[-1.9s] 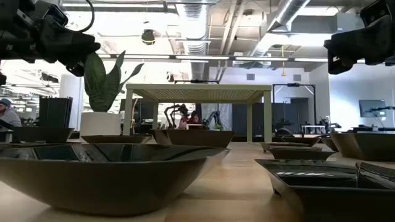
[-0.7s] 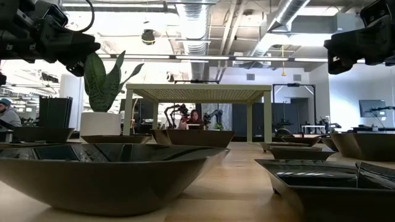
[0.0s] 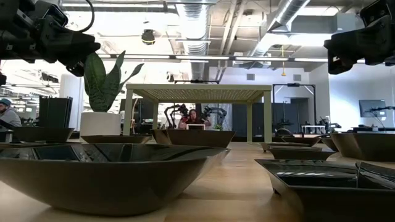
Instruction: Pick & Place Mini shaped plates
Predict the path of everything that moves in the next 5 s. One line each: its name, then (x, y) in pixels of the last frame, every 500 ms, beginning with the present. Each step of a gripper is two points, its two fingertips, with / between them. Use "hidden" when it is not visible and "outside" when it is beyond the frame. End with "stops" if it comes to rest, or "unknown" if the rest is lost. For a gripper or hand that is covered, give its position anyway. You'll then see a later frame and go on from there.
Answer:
robot's left gripper: (99, 47)/(94, 42) (99, 47)/(94, 42) (99, 47)/(94, 42) (99, 47)/(94, 42) (99, 47)/(94, 42) (99, 47)/(94, 42) (99, 47)/(94, 42) (99, 35)/(94, 29) (99, 17)/(94, 10) (124, 5)/outside (109, 15)/(107, 5)
robot's right gripper: (331, 41)/(324, 45) (331, 41)/(324, 45) (331, 41)/(324, 45) (331, 41)/(324, 45) (331, 41)/(324, 45) (331, 41)/(324, 45) (331, 39)/(324, 43) (326, 0)/(323, 2) outside outside/(319, 0) outside/(313, 6)

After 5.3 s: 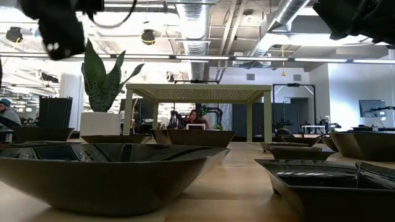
black scalloped mini bowl: (43, 135) (43, 135) (43, 135) (40, 135) (84, 101) (115, 89) (138, 85) (162, 80) stops
robot's left gripper: (86, 56)/(84, 46) (62, 110)/(64, 107) (50, 129)/(52, 129) (39, 138)/(40, 138) (77, 104)/(77, 104) (156, 33)/(156, 33) (161, 79)/(161, 79) (161, 80)/(162, 81) (164, 49)/(165, 49) (172, 42)/(172, 40) (172, 47)/(172, 44)
robot's right gripper: outside/(314, 5) outside outside outside outside outside outside/(314, 4) (318, 1)/(312, 7) (316, 6)/(310, 12) (299, 23)/(293, 31) (278, 57)/(272, 61)

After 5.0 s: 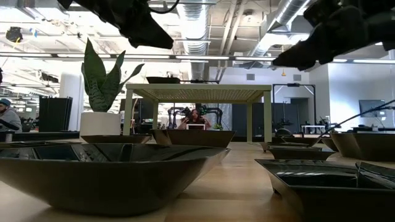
black scalloped mini bowl: (369, 147) (369, 147) (365, 147) (359, 147) (353, 148) (346, 146) (337, 142) (329, 139) (280, 105) (220, 63) (218, 65)
black square mini plate: (302, 155) (302, 155) (301, 155) (299, 155) (297, 155) (293, 155) (287, 154) (282, 154) stops
robot's left gripper: (172, 47)/(172, 44) (174, 40)/(174, 35) (174, 40)/(174, 35) (174, 40)/(174, 35) (177, 32)/(178, 27) (186, 20)/(183, 10) (187, 18)/(184, 9) (188, 16)/(185, 7) outside (201, 38)/(195, 33) (204, 57)/(200, 52)
robot's right gripper: (278, 57)/(272, 61) (318, 50)/(303, 63) outside/(386, 131) outside (355, 102)/(354, 103) (335, 89)/(330, 92) (387, 150)/(356, 151) (368, 150)/(366, 150) (318, 84)/(318, 84) (245, 66)/(245, 66) (244, 68)/(243, 68)

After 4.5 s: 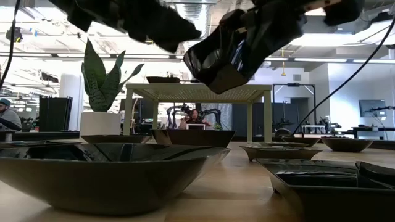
black scalloped mini bowl: (220, 63) (218, 65) (214, 66) (208, 64) (225, 38) (192, 49) (165, 59) (164, 68) (163, 77) (163, 81) (163, 81)
robot's left gripper: (201, 38)/(195, 33) (204, 57)/(200, 52) (202, 55)/(200, 53) (201, 54)/(200, 54) (220, 29)/(220, 29) (183, 20)/(184, 20) (166, 55)/(166, 55) (162, 67)/(162, 67) (162, 67)/(163, 67) (177, 44)/(177, 44) (168, 40)/(167, 35)
robot's right gripper: (245, 66)/(245, 66) (244, 68)/(243, 68) (237, 70)/(236, 70) (232, 49)/(226, 52) (279, 22)/(274, 24) (279, 41)/(276, 42) (272, 51)/(270, 51) (272, 51)/(270, 51) (272, 51)/(270, 51) (272, 51)/(270, 51) (265, 45)/(263, 47)

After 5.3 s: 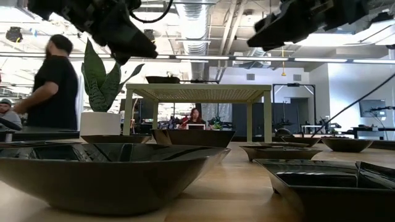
black scalloped mini bowl: (193, 141) (193, 141) (193, 141) (195, 127) (199, 105) (201, 95) (199, 87) (195, 80) (187, 76) (186, 68) (199, 44)
robot's left gripper: (157, 57)/(156, 51) (158, 55)/(157, 50) (159, 54)/(157, 48) (160, 53)/(158, 47) (172, 45)/(168, 41) (184, 66)/(180, 65) (182, 78)/(178, 77) (180, 74)/(177, 72) (179, 74)/(178, 74) (177, 70)/(177, 70) (201, 41)/(201, 41)
robot's right gripper: (250, 41)/(246, 43) (231, 73)/(217, 77) (230, 138)/(218, 136) (225, 140)/(224, 139) (224, 82)/(224, 82) (223, 92)/(223, 92) (222, 75)/(222, 75) (218, 71)/(218, 71) (213, 66)/(213, 66) (213, 66)/(207, 66) (262, 56)/(258, 55)

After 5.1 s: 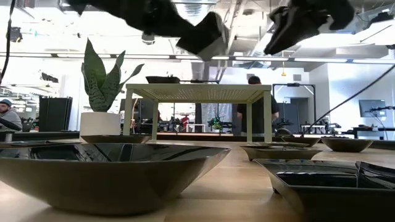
black scalloped mini bowl: (203, 37) (175, 49) (168, 66) (163, 74) (164, 76) stops
robot's left gripper: (204, 35)/(204, 35) (178, 47)/(178, 48) (169, 66)/(169, 66) (164, 75)/(164, 76) (167, 72)/(167, 73) (173, 63)/(174, 64) (178, 42)/(177, 39) (160, 59)/(158, 54) (130, 131)/(130, 132) (129, 133)/(128, 134) (114, 145)/(114, 147)
robot's right gripper: (270, 53)/(266, 53) (280, 56)/(277, 56) (279, 60)/(276, 60) (279, 60)/(275, 60) (278, 59)/(275, 59) (278, 59)/(275, 59) (276, 57)/(274, 58) (267, 45)/(265, 47) (253, 50)/(250, 51) (243, 49)/(241, 49) (244, 47)/(241, 48)

